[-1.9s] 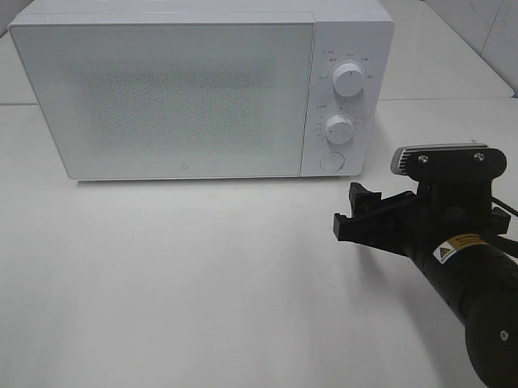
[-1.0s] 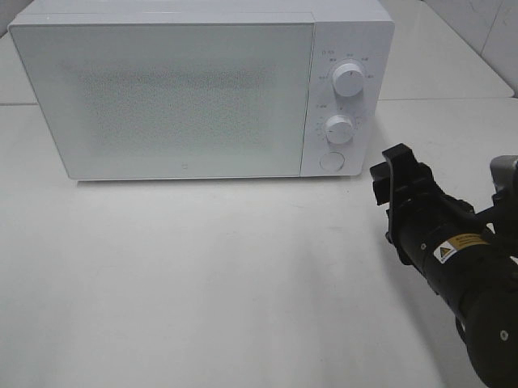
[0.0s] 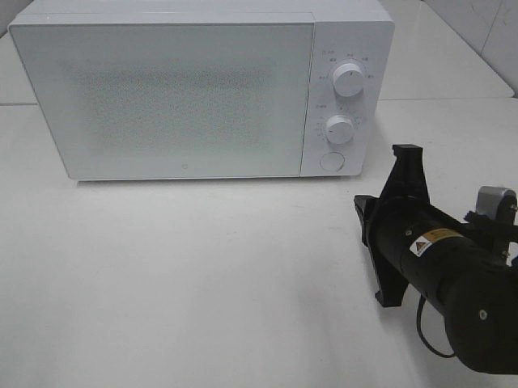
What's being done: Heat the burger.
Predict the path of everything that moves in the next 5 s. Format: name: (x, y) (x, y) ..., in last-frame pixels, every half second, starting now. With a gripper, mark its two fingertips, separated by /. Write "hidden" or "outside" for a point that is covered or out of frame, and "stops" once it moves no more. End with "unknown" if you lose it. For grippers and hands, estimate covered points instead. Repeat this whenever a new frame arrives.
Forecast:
white microwave door: (172, 102) (172, 102) (172, 102) (172, 102) (172, 102) (172, 102) (165, 113) (130, 162) (94, 183) (90, 184) (90, 184)
right gripper: (358, 198)/(359, 205) (345, 180)/(346, 187) (333, 166)/(334, 172) (328, 159)/(330, 165) (329, 157)/(330, 162) (329, 156)/(331, 162) (329, 157)/(330, 162) (329, 156)/(330, 162) (330, 156)/(331, 162) (331, 164)/(333, 170) (330, 181)/(332, 187)

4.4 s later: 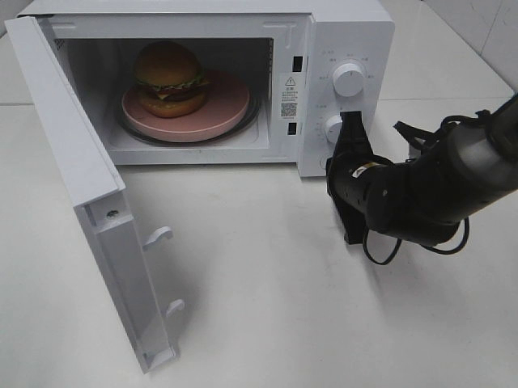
right gripper: (330, 162)/(332, 167) (333, 175)/(336, 181) (315, 208)/(320, 213) (311, 245)/(318, 248) (345, 237)/(352, 239) (343, 223)/(350, 227) (335, 197)/(341, 204) (318, 191)/(323, 199) (288, 173)/(292, 181) (256, 153)/(257, 169) (229, 137)/(229, 160)

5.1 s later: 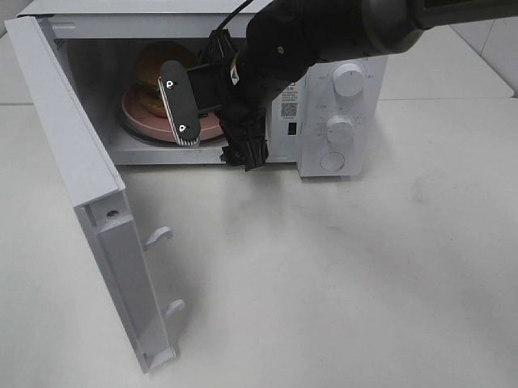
pink plate: (185, 105) (185, 105) (185, 105) (188, 104) (194, 103) (194, 109) (195, 115) (199, 124) (205, 136) (234, 154) (268, 171)
burger: (171, 80) (171, 80) (171, 80) (173, 78) (178, 76) (176, 82) (175, 89) (176, 100) (180, 114) (205, 128) (238, 140)
right gripper: (224, 133)/(223, 158) (212, 129)/(211, 154) (201, 125)/(200, 151) (197, 125)/(196, 145) (199, 129)/(199, 137) (205, 134)/(205, 141) (212, 138)/(212, 146) (224, 147)/(224, 154) (240, 158)/(240, 166) (279, 177)/(279, 185) (323, 199)/(323, 208)

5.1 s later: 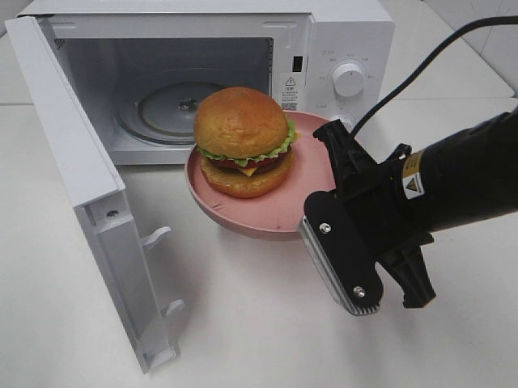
pink plate: (274, 175) (327, 199) (401, 193) (474, 187) hidden hidden hidden hidden (514, 276) (509, 275) (503, 274)
burger: (245, 142) (296, 160) (371, 149) (469, 148) hidden hidden hidden hidden hidden hidden hidden
right gripper: (332, 204)/(332, 213) (382, 243)/(384, 252) (435, 250)/(437, 260) outside outside outside outside outside (498, 286)/(490, 296) (493, 294)/(484, 306) (489, 298)/(474, 311)

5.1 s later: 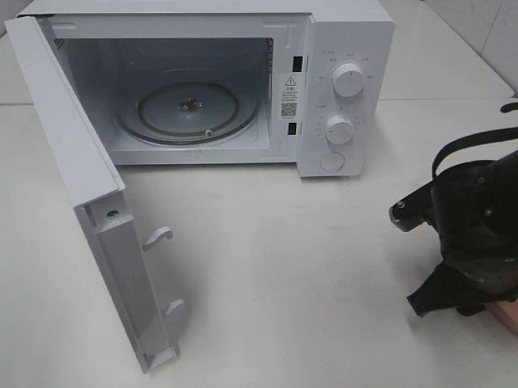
right gripper: (488, 297)/(471, 311) (495, 294)/(475, 313) (510, 283)/(487, 301) outside outside outside outside outside outside outside outside

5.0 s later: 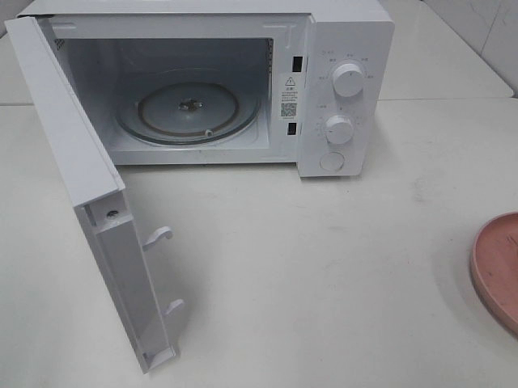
white microwave door: (90, 184) (90, 184) (90, 184) (90, 184) (97, 179) (134, 150) (170, 121) (171, 108) (172, 102) stops
left gripper: outside outside outside outside (15, 130)/(19, 138) (89, 122)/(94, 127) (162, 113)/(168, 117) (203, 94)/(210, 96) (234, 88)/(241, 91) (234, 98)/(242, 102) (269, 153)/(280, 158)

